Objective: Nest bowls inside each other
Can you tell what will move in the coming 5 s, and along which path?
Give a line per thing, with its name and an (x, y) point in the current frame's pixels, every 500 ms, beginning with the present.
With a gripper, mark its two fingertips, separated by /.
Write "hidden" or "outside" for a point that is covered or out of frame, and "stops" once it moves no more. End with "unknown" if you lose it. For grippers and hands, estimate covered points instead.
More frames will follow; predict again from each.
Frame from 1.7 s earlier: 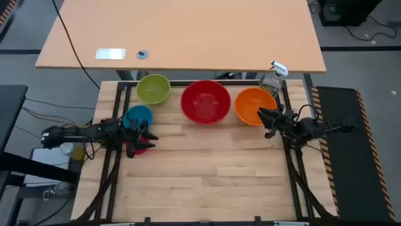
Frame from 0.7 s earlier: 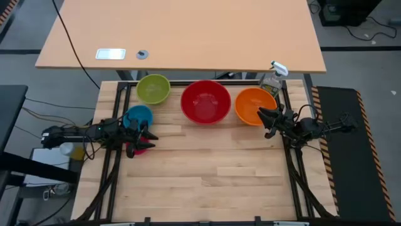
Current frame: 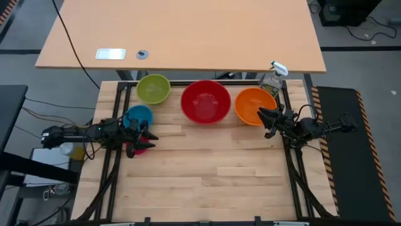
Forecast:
orange bowl: (256, 107) (256, 107) (256, 107) (256, 107) (256, 107) (256, 107) (256, 107) (256, 107) (259, 107) (270, 108) (258, 102)
robot's left gripper: (158, 140)/(155, 146) (158, 140)/(155, 146) (156, 137)/(153, 143) (156, 137)/(152, 143) (149, 131)/(145, 139) (155, 127)/(152, 134) (159, 124)/(157, 131) stops
robot's right gripper: (257, 112)/(259, 108) (257, 112)/(259, 108) (257, 112)/(259, 108) (257, 112)/(259, 108) (277, 100)/(275, 97) (237, 98)/(241, 94) (248, 120)/(252, 114) (257, 128)/(262, 119) (258, 126)/(262, 120) (263, 128)/(264, 127) (253, 124)/(253, 123)

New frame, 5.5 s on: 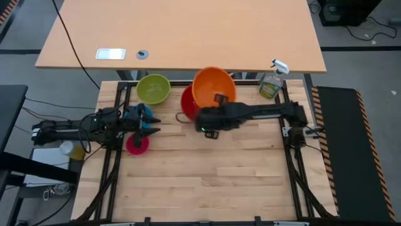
orange bowl: (214, 88) (205, 96) (206, 100) stops
green bowl: (153, 89) (153, 89) (153, 89) (153, 89) (153, 89) (152, 89) (150, 89) (148, 90) (153, 89) (164, 85) (182, 85)
robot's left gripper: (161, 121)/(160, 129) (157, 117)/(158, 124) (159, 118)/(160, 125) (158, 116)/(160, 123) (161, 102)/(165, 107) (165, 92)/(169, 98) (161, 94)/(164, 99) (160, 99)/(160, 99) (166, 103)/(166, 103) (173, 101)/(173, 101) (188, 107)/(188, 107)
robot's right gripper: (212, 114)/(212, 112) (204, 115)/(204, 114) (205, 120)/(207, 113) (212, 120)/(214, 112) (219, 124)/(223, 117) (219, 123)/(223, 115) (218, 124)/(222, 116) (218, 124)/(222, 116) (218, 124)/(222, 116) (221, 130)/(225, 124) (225, 130)/(229, 124)

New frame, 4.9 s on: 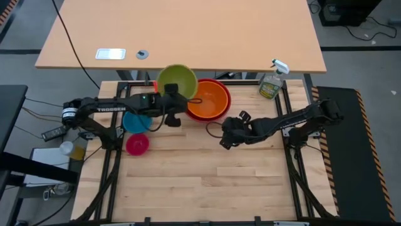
green bowl: (177, 83) (197, 93) (204, 98) (205, 104) stops
robot's left gripper: (183, 102)/(183, 102) (196, 114)/(196, 114) (201, 115)/(201, 115) (205, 114)/(203, 120) (194, 107)/(192, 115) (165, 124)/(163, 131) (153, 125)/(152, 132) (149, 115)/(152, 121) (146, 120)/(149, 125) (147, 121)/(151, 126) (149, 120)/(155, 129)
robot's right gripper: (224, 129)/(228, 124) (229, 133)/(233, 127) (228, 135)/(233, 129) (228, 135)/(232, 129) (228, 135)/(232, 129) (222, 134)/(226, 128) (218, 133)/(221, 127) (216, 135)/(220, 129) stops

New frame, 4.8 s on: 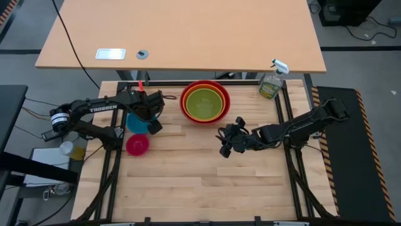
blue bowl: (140, 121) (145, 118) (150, 115) (159, 112) (177, 109) (194, 106) (204, 105) stops
robot's left gripper: (150, 118)/(155, 126) (151, 121)/(155, 129) (153, 127)/(153, 127) (160, 123)/(160, 123) (180, 112)/(180, 112) (202, 118)/(202, 118) (201, 114)/(200, 118) (188, 110)/(185, 120) (156, 129)/(152, 138) (149, 136)/(145, 142) (149, 135)/(144, 141)
robot's right gripper: (216, 136)/(220, 130) (216, 136)/(219, 130) (216, 136)/(219, 130) (216, 136)/(219, 130) (216, 136)/(219, 130) (221, 140)/(224, 134) (221, 141)/(225, 134) (221, 140)/(225, 134) (212, 131)/(216, 125) (200, 132)/(204, 126) (196, 133)/(199, 127)

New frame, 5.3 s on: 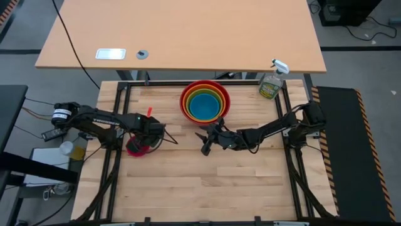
small pink bowl: (138, 146) (164, 128) (185, 114) (201, 104) stops
robot's left gripper: (147, 138)/(146, 138) (167, 117)/(167, 117) (190, 91)/(190, 91) (201, 94)/(202, 96) (201, 88)/(201, 98) (201, 87)/(201, 94) (203, 88)/(204, 94) (201, 83)/(202, 90) (198, 85)/(199, 92) (198, 83)/(199, 90) (189, 91)/(190, 97)
robot's right gripper: (196, 133)/(199, 127) (207, 132)/(211, 127) (209, 140)/(212, 135) (217, 141)/(221, 135) (219, 141)/(223, 135) (218, 137)/(223, 132) (218, 137)/(222, 131) (217, 137)/(222, 131) (217, 137)/(221, 131) (217, 136)/(221, 130) (222, 120)/(225, 115)

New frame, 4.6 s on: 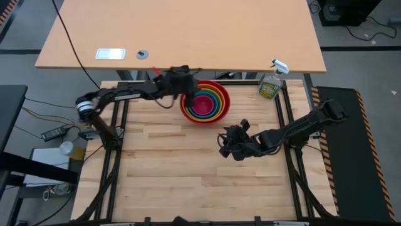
robot's left gripper: (199, 81)/(200, 89) (185, 96)/(186, 102) (174, 121)/(174, 126) (169, 127)/(170, 133) (166, 131)/(166, 137) (166, 136)/(165, 141) stops
robot's right gripper: (219, 134)/(223, 128) (225, 118)/(228, 113) (241, 112)/(244, 108) (252, 111)/(254, 108) (254, 111)/(256, 108) (255, 108)/(257, 105) stops

